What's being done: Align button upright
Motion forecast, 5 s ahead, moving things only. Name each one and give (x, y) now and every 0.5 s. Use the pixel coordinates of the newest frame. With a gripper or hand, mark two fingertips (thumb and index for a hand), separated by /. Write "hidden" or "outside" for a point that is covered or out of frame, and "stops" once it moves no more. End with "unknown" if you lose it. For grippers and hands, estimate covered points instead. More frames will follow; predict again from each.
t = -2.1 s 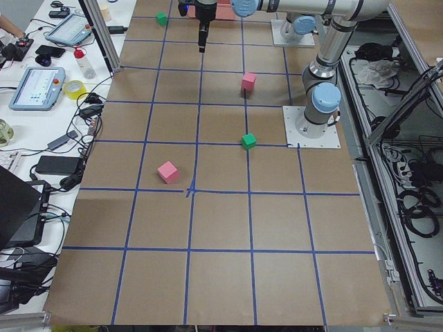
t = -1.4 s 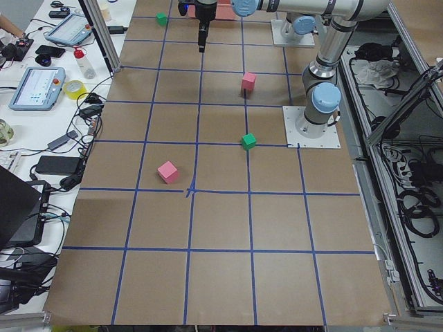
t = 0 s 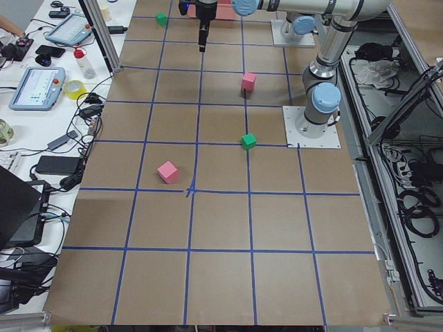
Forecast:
robot's right gripper: outside outside outside outside outside (213, 5)/outside (213, 10)/(215, 2) (215, 12)/(216, 5) (216, 5)/(216, 2) outside outside

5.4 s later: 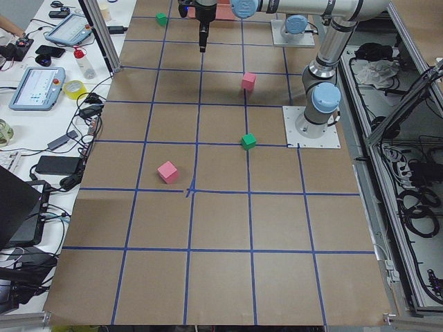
yellow-capped black push button: hidden hidden (177, 60) (179, 66) (181, 71) stops
person's hand: (21, 38)/(27, 38) (21, 38)/(27, 38) (21, 38)/(27, 38) (21, 36)/(27, 37) (21, 35)/(27, 36) (33, 44)/(40, 46) (43, 53)/(50, 56) (42, 53)/(50, 55) (41, 51)/(52, 51) (40, 50)/(53, 47) (37, 48)/(47, 47)
robot's left gripper: (203, 53)/(204, 38) (202, 53)/(204, 39) (202, 53)/(204, 39) (202, 51)/(204, 37) (201, 47)/(203, 32) (202, 51)/(204, 36) (199, 53)/(202, 40) (201, 59)/(203, 48) (197, 68)/(200, 57) (189, 73)/(192, 62) (185, 75)/(188, 64)
robot's right gripper: (198, 3)/outside (186, 40)/(187, 36) (182, 66)/(183, 63) (185, 75)/(186, 72) (187, 69)/(189, 59) (189, 33)/(192, 22) (195, 18)/(198, 7) (198, 19)/(201, 8) (196, 16)/(199, 5) (194, 12)/(197, 1) (195, 12)/(197, 1)

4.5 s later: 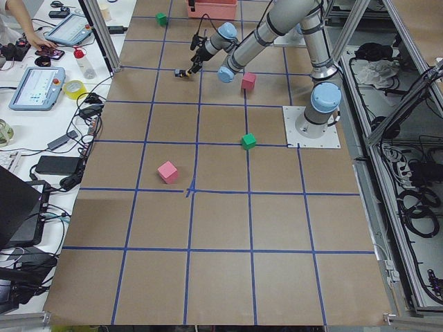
yellow-capped black push button: (182, 73) (182, 73) (182, 73) (182, 73) (183, 71) (184, 65) (185, 59) (186, 56) hidden hidden hidden
person's hand: (40, 50)/(53, 47) (37, 48)/(47, 46) (33, 45)/(40, 46) (31, 41)/(38, 44) (29, 37)/(40, 43) stops
robot's left gripper: (189, 73)/(191, 62) (185, 75)/(188, 64) (185, 79)/(187, 68) (184, 78)/(186, 70) (184, 76)/(185, 71) (178, 69)/(180, 65) (186, 59)/(186, 54) (202, 55)/(199, 51) (205, 60)/(199, 57) (205, 58)/(200, 56) (203, 63)/(198, 61)
robot's right gripper: (194, 12)/(197, 1) (195, 12)/(197, 1) (195, 12)/(197, 2) (196, 8)/outside (202, 3)/outside (205, 1)/outside stops

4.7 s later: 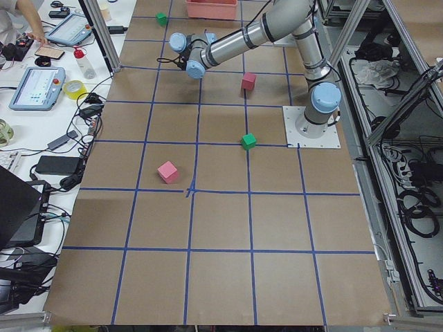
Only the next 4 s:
person's hand: (30, 37)/(42, 45) (31, 37)/(42, 45) (31, 37)/(42, 45) (31, 37)/(41, 45) (30, 37)/(39, 46) (30, 38)/(38, 44) (26, 36)/(30, 40) (17, 31)/(15, 33) (10, 27)/(5, 28)
robot's left gripper: (204, 60)/(199, 58) (204, 64)/(198, 61) (204, 64)/(197, 61) (199, 58)/(185, 49) (205, 35)/(191, 23) (210, 35)/(203, 20) (198, 48)/(205, 35) (198, 54)/(202, 42) (200, 54)/(202, 40)
robot's right gripper: (207, 1)/outside (207, 1)/outside (207, 0)/outside (207, 1)/outside outside outside stops

